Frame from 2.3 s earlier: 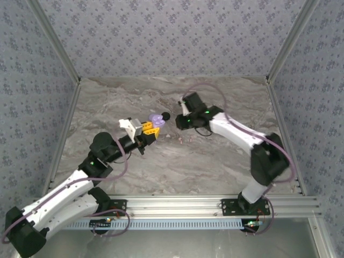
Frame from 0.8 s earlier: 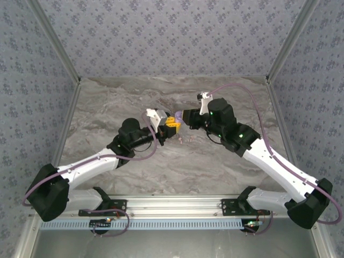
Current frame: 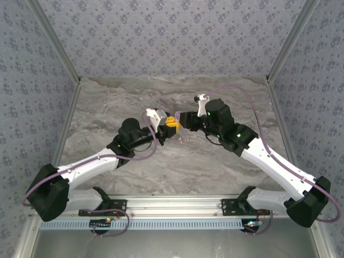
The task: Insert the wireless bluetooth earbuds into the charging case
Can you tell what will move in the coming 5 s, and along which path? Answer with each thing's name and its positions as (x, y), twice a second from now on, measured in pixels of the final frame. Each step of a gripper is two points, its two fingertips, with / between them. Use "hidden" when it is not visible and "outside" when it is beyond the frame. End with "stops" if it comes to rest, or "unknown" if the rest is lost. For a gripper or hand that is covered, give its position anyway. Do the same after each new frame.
purple charging case: (180, 117) (177, 113) (174, 110) (161, 109) (145, 114) (144, 116) (144, 116) (144, 116) (145, 116) (146, 116) (158, 118)
purple earbud: hidden (178, 114) (176, 111) (163, 110) (147, 115) (146, 117) (146, 117) (146, 117) (147, 117) (148, 117) (160, 119)
robot's left gripper: (178, 121)/(180, 123) (175, 118)/(177, 120) (173, 114)/(174, 116) (158, 114)/(159, 116) (144, 119)/(147, 121) (143, 121)/(145, 122) (143, 121)/(146, 123) (144, 121)/(146, 123) (144, 121)/(146, 123) (144, 121)/(146, 123) (156, 123)/(158, 125)
robot's right gripper: (180, 115)/(186, 114) (187, 107)/(196, 105) (185, 107)/(193, 105) (177, 118)/(185, 117) (158, 134)/(165, 133) (152, 137)/(159, 135) (153, 139)/(158, 137) (154, 139)/(158, 137) (155, 141)/(160, 139) (161, 142)/(164, 141) (181, 117)/(184, 116)

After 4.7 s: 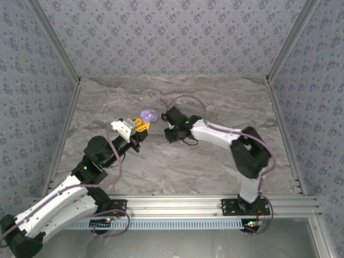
purple charging case: (147, 116) (165, 119) (175, 119) (176, 119) (176, 119) (175, 118) (177, 115) (178, 115) (179, 116) (178, 115) (149, 107)
purple earbud: (149, 117) (167, 120) (177, 120) hidden hidden hidden (179, 114) hidden hidden hidden hidden
robot's left gripper: (146, 121)/(148, 123) (164, 125)/(165, 126) (174, 124)/(176, 126) (175, 124)/(176, 126) (175, 124)/(176, 126) (175, 122)/(176, 124) (175, 119)/(176, 121) (176, 118)/(177, 121) (177, 118)/(178, 121) (176, 118)/(178, 120) (147, 107)/(148, 108)
robot's right gripper: (169, 136)/(172, 135) (186, 113)/(189, 112) (179, 117)/(182, 114) (176, 117)/(178, 114) (176, 118)/(179, 115) (173, 118)/(177, 114) (181, 103)/(190, 95) (171, 118)/(178, 108) (173, 122)/(179, 110) (177, 121)/(187, 109) (199, 112)/(215, 109)

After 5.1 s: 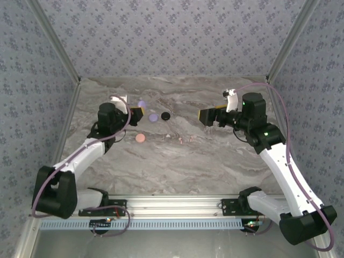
purple charging case: (142, 105) hidden hidden (141, 119) (141, 119) hidden hidden hidden (141, 119) hidden hidden
pink charging case: (140, 138) (140, 138) (140, 138) (140, 138) (140, 138) hidden hidden hidden (156, 124) hidden hidden
robot's left gripper: (141, 109)/(143, 109) (140, 119)/(141, 118) (139, 122)/(144, 120) (133, 117)/(140, 114) (112, 114)/(125, 110) (95, 125)/(112, 118) (95, 127)/(112, 120) (95, 127)/(112, 120) (116, 120)/(127, 115) (153, 117)/(159, 118) (164, 120)/(168, 121)
robot's right gripper: (199, 112)/(215, 109) (200, 113)/(216, 110) (201, 113)/(216, 112) (197, 119)/(211, 119) (158, 135)/(173, 127) (139, 143)/(150, 133) (137, 143)/(146, 133) (141, 143)/(146, 136) (159, 125)/(165, 117) (168, 124)/(174, 114) (167, 124)/(173, 113)

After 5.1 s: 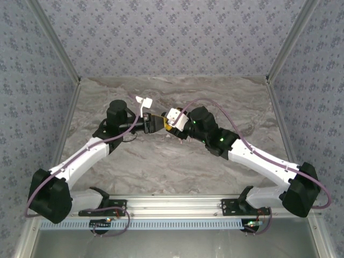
pink charging case: hidden hidden (172, 116) (176, 118) (175, 118) (169, 119) (163, 117) stops
robot's left gripper: (166, 120)/(169, 121) (170, 119)/(171, 120) (171, 118)/(172, 120) (174, 120)/(175, 122) (175, 121)/(176, 123) (170, 123)/(171, 125) (162, 120)/(164, 122) stops
robot's right gripper: (167, 124)/(173, 113) (166, 127)/(175, 112) (182, 119)/(195, 105) (180, 119)/(190, 107) (182, 113)/(193, 102) (189, 112)/(202, 103) (192, 133)/(202, 132) (189, 135)/(197, 134) (189, 138)/(195, 137) (191, 138)/(195, 137) (191, 122)/(195, 121)

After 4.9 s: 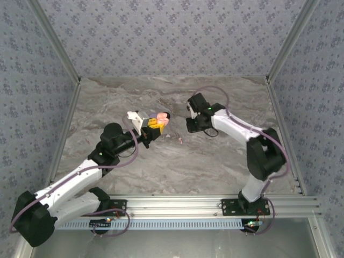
pink charging case: (163, 119) (167, 118) (169, 117) (169, 117) (169, 117) (169, 117) (166, 116) (159, 116) (150, 119) (151, 119) (153, 121)
pink earbud: hidden hidden hidden hidden hidden hidden hidden (161, 116) (152, 119) (153, 120) (156, 121)
robot's left gripper: (161, 122)/(163, 124) (166, 121)/(168, 123) (169, 120)/(170, 122) (169, 120)/(171, 122) (169, 120)/(171, 122) (169, 120)/(171, 122) (169, 120)/(171, 122) (158, 118)/(161, 120) (149, 123)/(151, 124) stops
robot's right gripper: (190, 128)/(194, 127) (189, 107)/(193, 106) (177, 112)/(180, 111) (174, 112)/(178, 111) (173, 113)/(176, 112) (171, 114)/(175, 113) (169, 115)/(176, 114) (181, 114)/(191, 113) (180, 133)/(189, 131) (178, 139)/(185, 136) (179, 139)/(183, 137)

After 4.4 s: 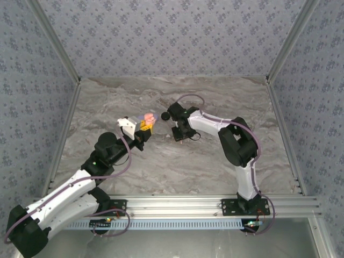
pink charging case: (150, 119) (153, 120) (156, 122) (159, 124) (172, 124) (174, 124) (174, 124) hidden (175, 121) stops
pink earbud: (152, 119) (155, 121) (158, 123) (161, 124) (174, 124) hidden hidden hidden (176, 121) hidden hidden
pink earbud: (181, 140) hidden hidden hidden hidden hidden hidden hidden (173, 121) hidden hidden
robot's left gripper: (149, 123)/(151, 124) (148, 122)/(151, 124) (149, 123)/(151, 124) (158, 126)/(160, 128) (172, 126)/(173, 128) (174, 128)/(175, 129) (174, 127)/(176, 129) (174, 127)/(176, 129) (174, 125)/(176, 126) stops
robot's right gripper: (179, 138)/(185, 136) (179, 139)/(183, 137) (179, 133)/(183, 132) (182, 121)/(185, 119) (177, 117)/(180, 115) (174, 117)/(177, 115) (173, 119)/(176, 117) (171, 122)/(175, 119) (178, 115)/(189, 109) (170, 125)/(180, 119) (171, 125)/(179, 118)

